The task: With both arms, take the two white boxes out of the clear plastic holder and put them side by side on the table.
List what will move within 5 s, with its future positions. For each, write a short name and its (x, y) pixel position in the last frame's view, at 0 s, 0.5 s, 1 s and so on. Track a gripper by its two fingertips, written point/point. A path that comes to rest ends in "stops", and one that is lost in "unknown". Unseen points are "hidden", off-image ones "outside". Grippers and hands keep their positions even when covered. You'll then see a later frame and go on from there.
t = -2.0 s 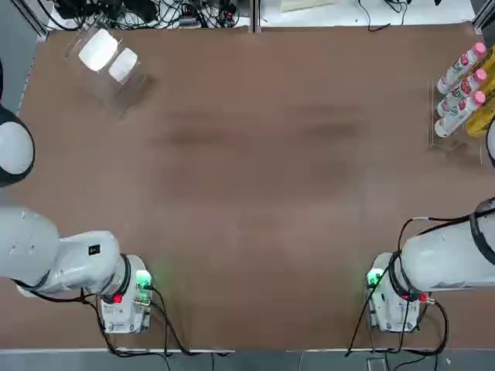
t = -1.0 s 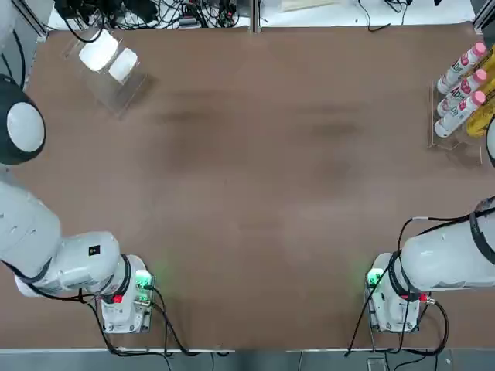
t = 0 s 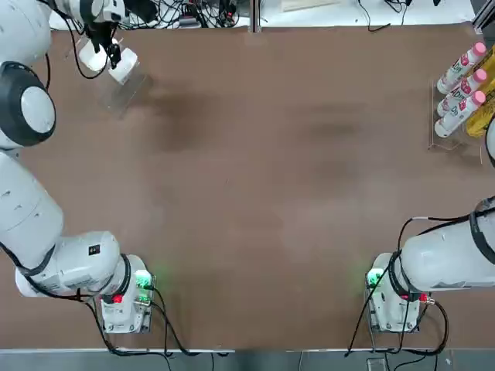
larger white box: (97, 52) (97, 52) (97, 52) (97, 52) (99, 51) (122, 56) (163, 75) (199, 109) (225, 136) (241, 145) (252, 151)
left gripper: (97, 53)/(114, 68) (99, 56)/(113, 71) (101, 59)/(111, 71) (102, 61)/(109, 70) (105, 59)/(111, 67) (128, 57)/(134, 65) (169, 75)/(178, 80) (205, 109)/(216, 112) (230, 137)/(242, 140) (245, 146)/(258, 148) (250, 144)/(267, 145)
right gripper: outside outside outside (375, 32)/(378, 17) (344, 57)/(346, 40) (320, 76)/(323, 59) (307, 100)/(311, 82) (300, 116)/(304, 98) (301, 119)/(305, 101) stops

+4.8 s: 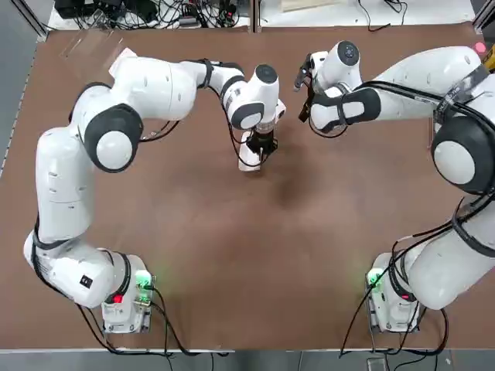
larger white box: (251, 151) (254, 152) (254, 152) (254, 151) (254, 151) (254, 151) (254, 151) (254, 151) (253, 150) (254, 147) (276, 104)
smaller white box: (123, 65) hidden (123, 65) (123, 65) (123, 65) (123, 65) (123, 65) (122, 67) (134, 65) (152, 65) (181, 77)
left gripper: (254, 152)/(268, 154) (245, 132)/(266, 131) (209, 97)/(235, 97) (166, 77)/(190, 80) (137, 76)/(158, 84) (123, 76)/(141, 88) (121, 76)/(135, 90) (121, 78)/(128, 85) (135, 75)/(141, 80) (155, 73)/(161, 78) (184, 82)/(192, 86)
right gripper: (300, 121)/(304, 102) (299, 120)/(303, 101) (289, 124)/(295, 106) (271, 136)/(276, 119) (262, 148)/(265, 133) (256, 158)/(259, 142) (251, 157)/(255, 142) (252, 154)/(255, 140) (254, 151)/(256, 138) (255, 148)/(258, 134) (283, 109)/(282, 91)

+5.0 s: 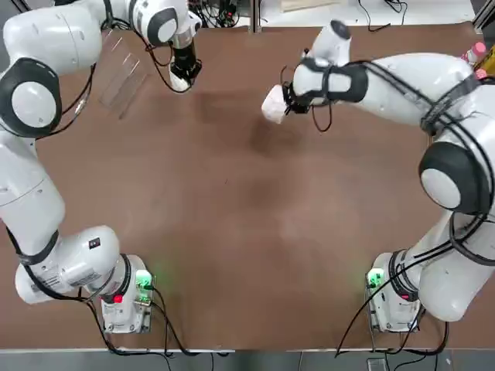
larger white box: (276, 104) (286, 94) (302, 78) (308, 69) (308, 63) (309, 59) (308, 61) (306, 65) (305, 68) stops
smaller white box: (181, 77) (203, 100) (223, 118) (236, 129) (246, 134) (254, 139) stops
left gripper: (184, 82)/(192, 86) (207, 100)/(217, 104) (226, 117)/(236, 122) (239, 129)/(249, 133) (247, 137)/(259, 140) (253, 141)/(268, 143) (235, 112)/(258, 111) (196, 68)/(221, 63) (157, 41)/(183, 34) (119, 30)/(144, 26) (90, 24)/(113, 23)
right gripper: (283, 109)/(282, 91) (297, 102)/(293, 83) (309, 88)/(308, 71) (312, 79)/(313, 63) (311, 73)/(312, 58) (309, 69)/(311, 53) (308, 71)/(310, 56) (306, 75)/(308, 60) (305, 78)/(306, 63) stops

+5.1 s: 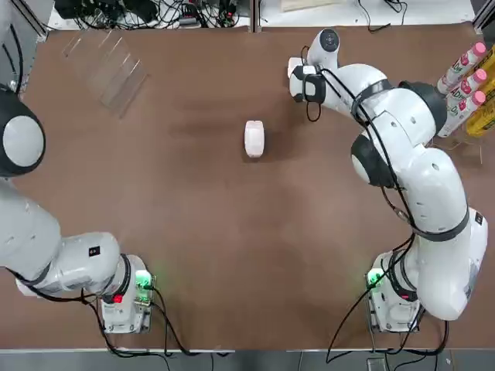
right gripper: (303, 80)/(305, 65) (303, 81)/(304, 65) (302, 84)/(304, 64) (301, 87)/(304, 61) (300, 86)/(301, 59) (302, 81)/(287, 59) (290, 94)/(271, 81) (274, 118)/(259, 103) (265, 133)/(254, 116) (260, 142)/(254, 122) (258, 148)/(254, 128)

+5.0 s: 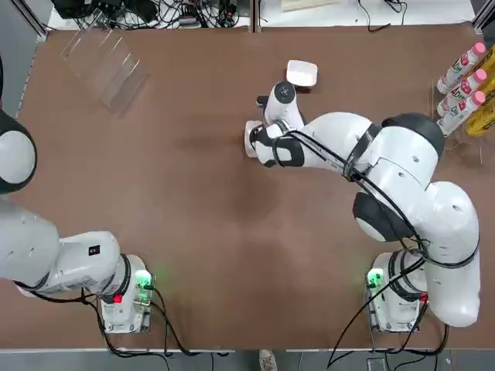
smaller white box: (254, 139) (254, 139) (254, 139) (254, 139) (254, 139) (254, 137) (270, 104) (300, 81) (333, 70) (348, 65) hidden
right gripper: (258, 148)/(254, 128) (257, 148)/(254, 129) (257, 147)/(254, 129) (256, 145)/(254, 129) (256, 143)/(255, 129) (257, 140)/(256, 126) (278, 111)/(274, 96) (308, 88)/(308, 73) (336, 79)/(337, 65) (348, 74)/(351, 61) (340, 79)/(343, 64)

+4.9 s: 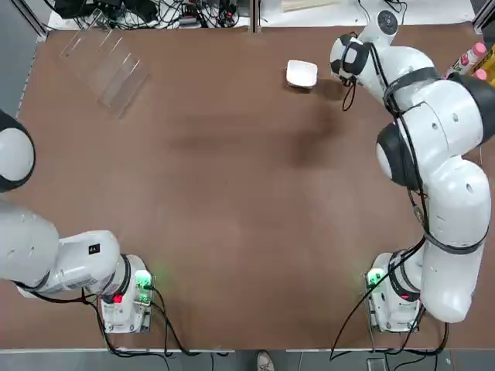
right gripper: (341, 78)/(343, 63) (337, 83)/(339, 69) (334, 87)/(336, 73) (333, 88)/(336, 73) (333, 88)/(336, 73) (333, 88)/(336, 73) (335, 92)/(335, 70) (339, 86)/(336, 63) (344, 77)/(338, 54) (349, 69)/(340, 45) (356, 65)/(339, 46)

